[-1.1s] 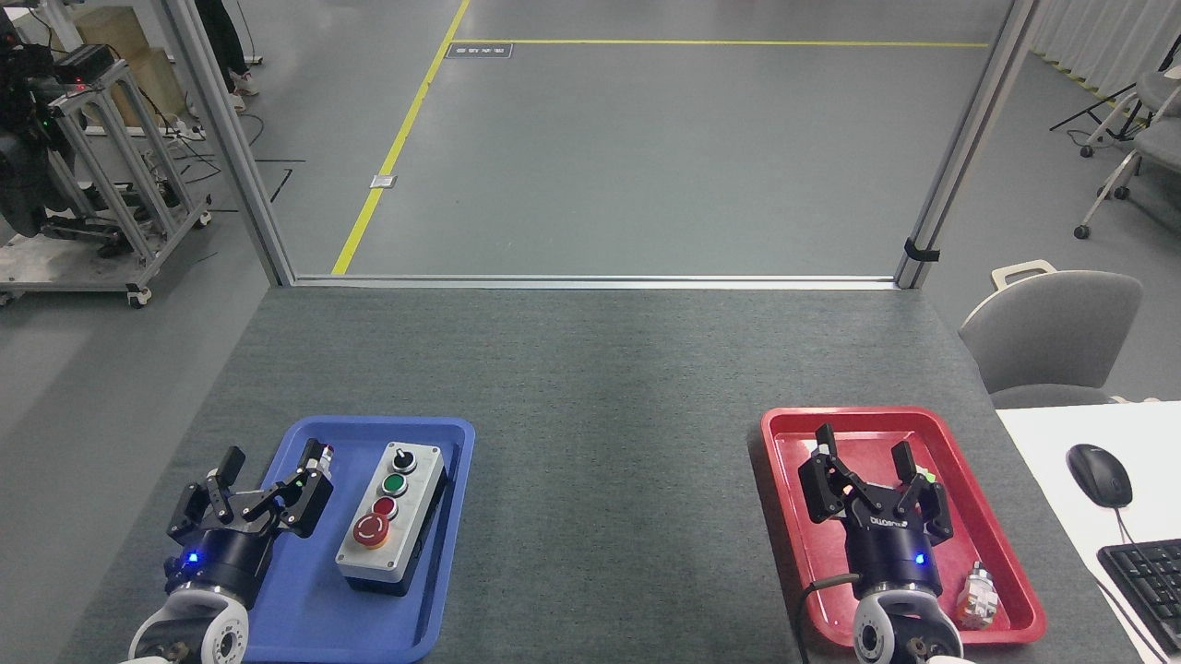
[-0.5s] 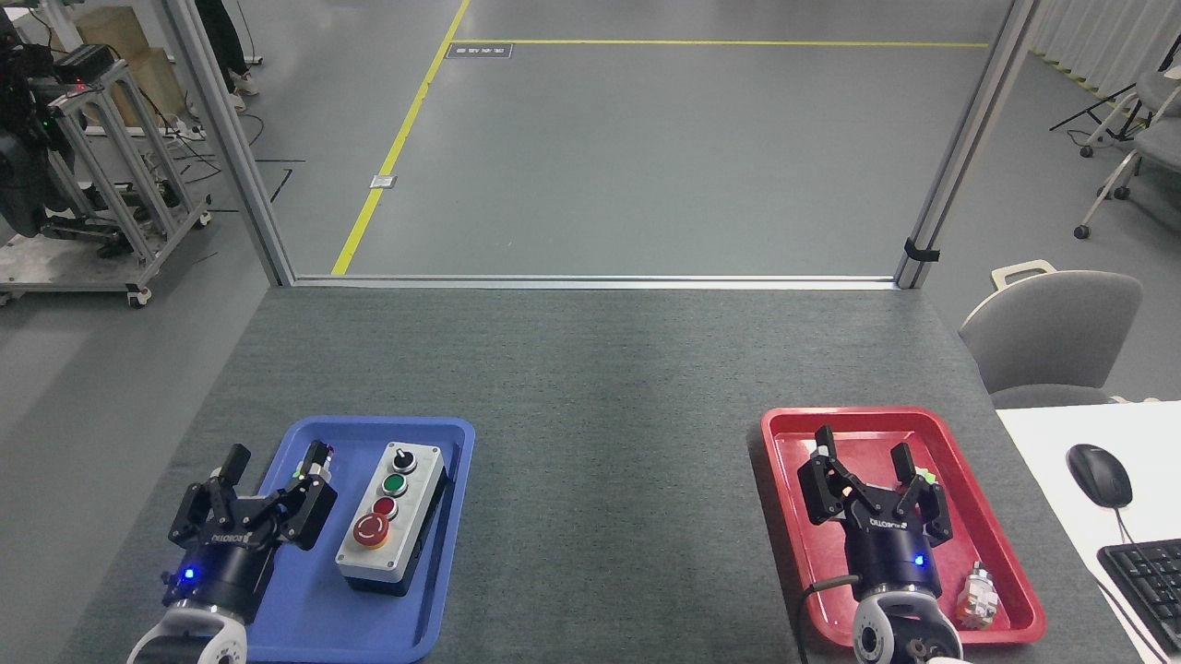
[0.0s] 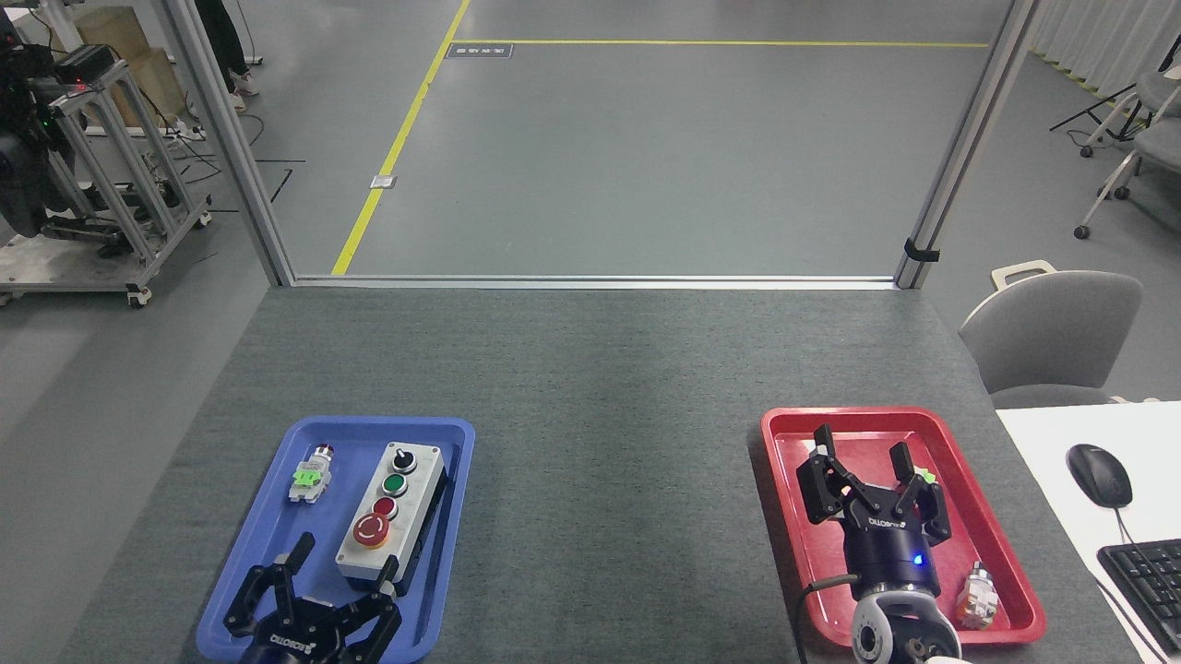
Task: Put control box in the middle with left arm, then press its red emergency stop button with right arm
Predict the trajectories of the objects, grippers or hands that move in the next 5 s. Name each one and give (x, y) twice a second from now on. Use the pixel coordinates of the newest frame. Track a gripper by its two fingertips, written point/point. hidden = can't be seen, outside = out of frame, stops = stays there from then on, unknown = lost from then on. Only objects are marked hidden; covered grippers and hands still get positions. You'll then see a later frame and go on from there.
grey control box with buttons: (393, 516) (393, 516) (393, 516) (391, 516) (388, 507) (427, 475) (550, 476) (636, 511) (646, 530) (637, 535) (637, 535)
robot's left gripper: (314, 533)/(389, 553) (342, 538)/(413, 553) (329, 532)/(400, 542) (356, 524)/(401, 531) (378, 519)/(378, 519) (385, 472)/(385, 472) (553, 485)/(553, 485) (630, 522)/(630, 522) (601, 528)/(667, 559) (547, 558)/(617, 591) (381, 518)/(453, 532)
robot's right gripper: (894, 440)/(823, 425) (895, 441)/(824, 426) (895, 440)/(824, 426) (895, 440)/(824, 426) (895, 439)/(824, 425) (895, 439)/(825, 425) (895, 438)/(824, 423) (898, 433)/(827, 418) (915, 434)/(844, 416) (901, 421)/(856, 412) (698, 416)/(698, 416)

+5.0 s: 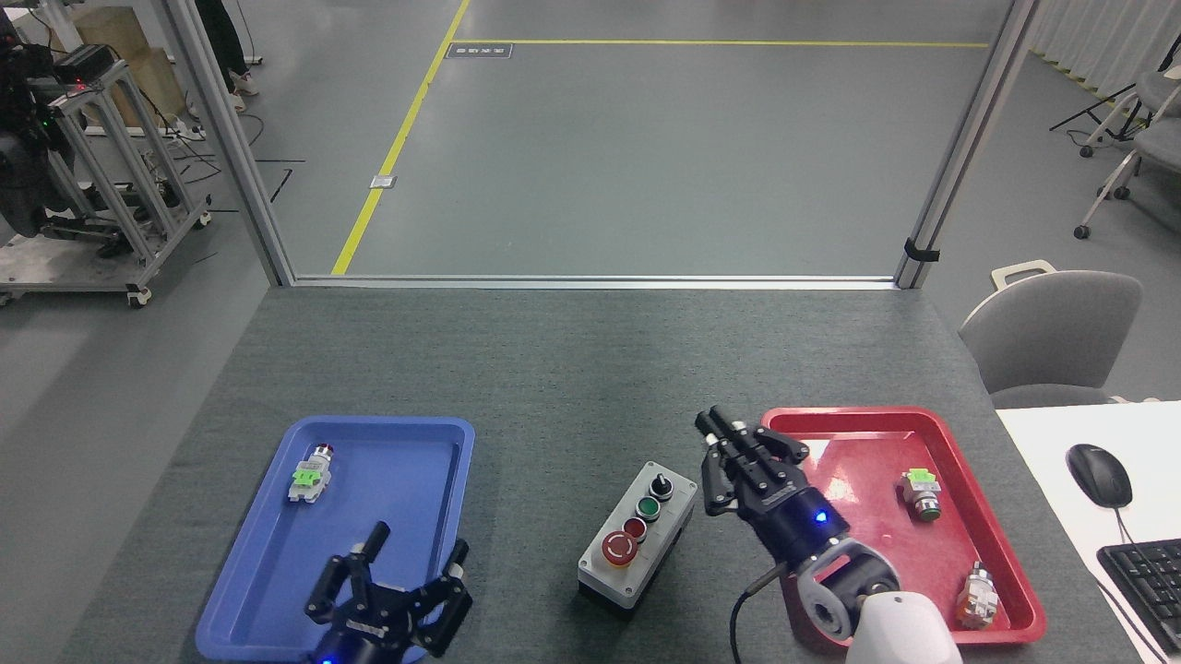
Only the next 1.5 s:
robot's left gripper: (385, 521)/(457, 536) (281, 437)/(352, 432) (250, 444)/(324, 431) (223, 441)/(300, 420)
robot's right gripper: (702, 413)/(702, 413) (619, 498)/(619, 498) (595, 511)/(595, 511) (627, 509)/(574, 549)

